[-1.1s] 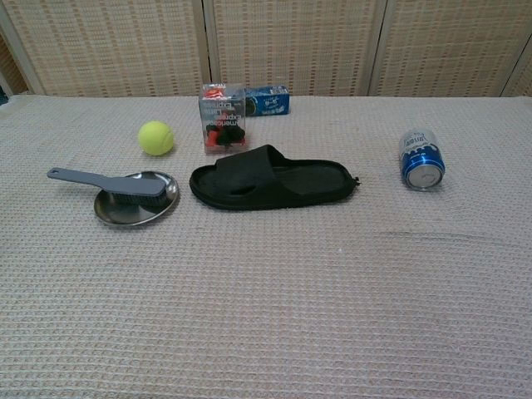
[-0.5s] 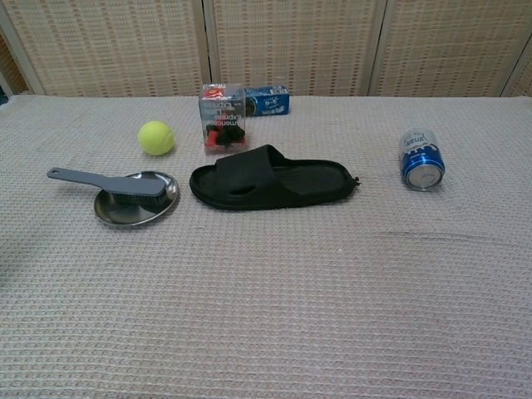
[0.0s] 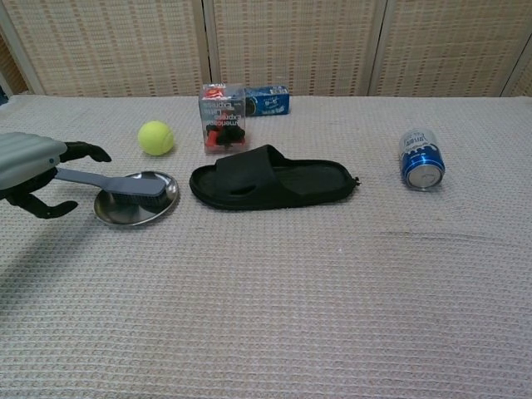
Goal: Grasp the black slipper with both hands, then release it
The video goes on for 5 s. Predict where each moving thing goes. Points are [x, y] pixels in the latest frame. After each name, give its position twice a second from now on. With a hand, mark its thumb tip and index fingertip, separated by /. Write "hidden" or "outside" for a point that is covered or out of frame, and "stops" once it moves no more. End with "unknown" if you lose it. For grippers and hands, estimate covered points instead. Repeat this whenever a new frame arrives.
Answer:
grey cleaning brush: [116, 186] [116, 186] [116, 186] [114, 191] [116, 187] [118, 174] [128, 165] [169, 166] [193, 166] [196, 164] [199, 163]
left robot hand: [76, 204]/[110, 160] [109, 199]/[138, 163] [114, 204]/[139, 175] [116, 204]/[136, 178] [119, 198]/[136, 174] [120, 185]/[136, 161] [129, 175]/[146, 151] [170, 176]/[186, 152] [192, 176]/[209, 152] [194, 175]/[213, 149] [196, 175]/[218, 147]
right robot hand: outside outside outside outside outside [404, 204]/[357, 158] [357, 210]/[319, 172] [342, 211]/[307, 178] [343, 212]/[307, 180] [346, 211]/[308, 180] [348, 210]/[311, 180]

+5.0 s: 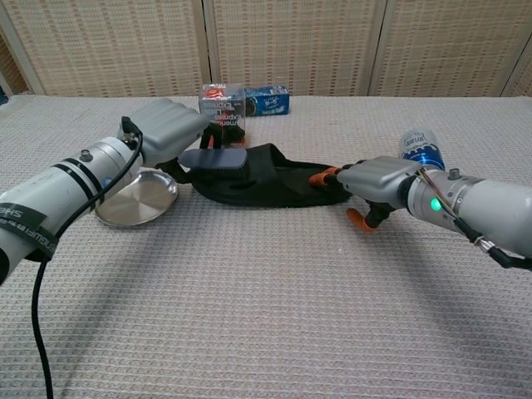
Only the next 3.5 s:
grey cleaning brush: [199, 163] [202, 161] [188, 162] [192, 160] [121, 170] [104, 191] [110, 192] [110, 192]
left robot hand: [196, 175]/[218, 147] [199, 173]/[220, 146] [190, 172]/[208, 146] [190, 173]/[214, 141] [124, 179]/[142, 155] [105, 203]/[130, 175] [98, 202]/[135, 159] [85, 194]/[125, 137]
right robot hand: [348, 210]/[311, 180] [348, 209]/[311, 179] [349, 208]/[311, 179] [351, 207]/[312, 172] [359, 190]/[315, 130] [379, 170]/[332, 104] [407, 180]/[356, 110] [447, 185]/[392, 107]

